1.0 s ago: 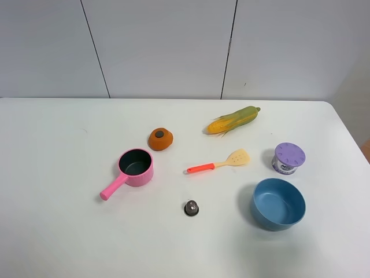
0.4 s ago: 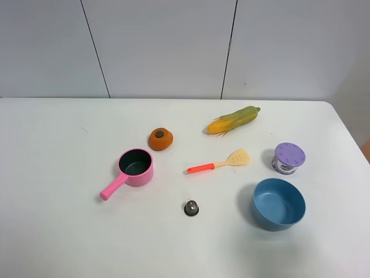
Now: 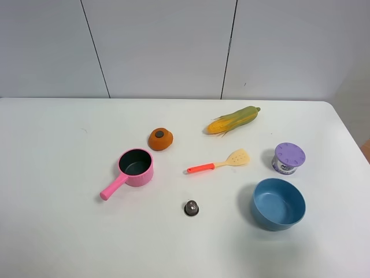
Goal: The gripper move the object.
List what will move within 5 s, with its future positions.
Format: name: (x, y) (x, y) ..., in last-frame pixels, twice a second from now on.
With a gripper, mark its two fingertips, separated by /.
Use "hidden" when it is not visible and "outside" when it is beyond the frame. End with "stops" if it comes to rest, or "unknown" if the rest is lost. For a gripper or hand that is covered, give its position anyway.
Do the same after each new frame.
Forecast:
orange-brown muffin with dark top: (160, 140) (160, 140) (160, 140) (160, 140) (160, 140) (160, 140) (160, 139) (159, 137) (157, 119) (134, 116) (125, 130)
black robot gripper: outside (73, 129)/(75, 121) (122, 113)/(124, 107) (141, 122)/(144, 114) (160, 131)/(163, 121) (168, 141)/(171, 129) (169, 147)/(172, 136) (168, 142)/(173, 135) (165, 123)/(171, 115) (144, 121)/(148, 110) (135, 135)/(140, 123)

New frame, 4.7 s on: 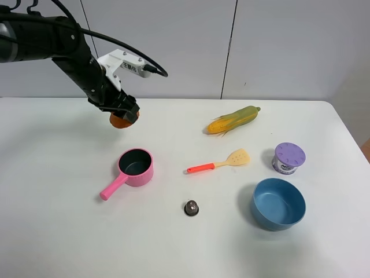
orange-brown muffin with dark top: (124, 116) (126, 138) (130, 148) (133, 153) (134, 160) (136, 167) stops
black robot gripper: (134, 122)/(138, 110) (136, 143)/(141, 131) (140, 151)/(144, 139) (143, 153)/(147, 140) (146, 156)/(148, 141) (148, 159)/(149, 142) (96, 71)/(97, 60) outside outside outside outside

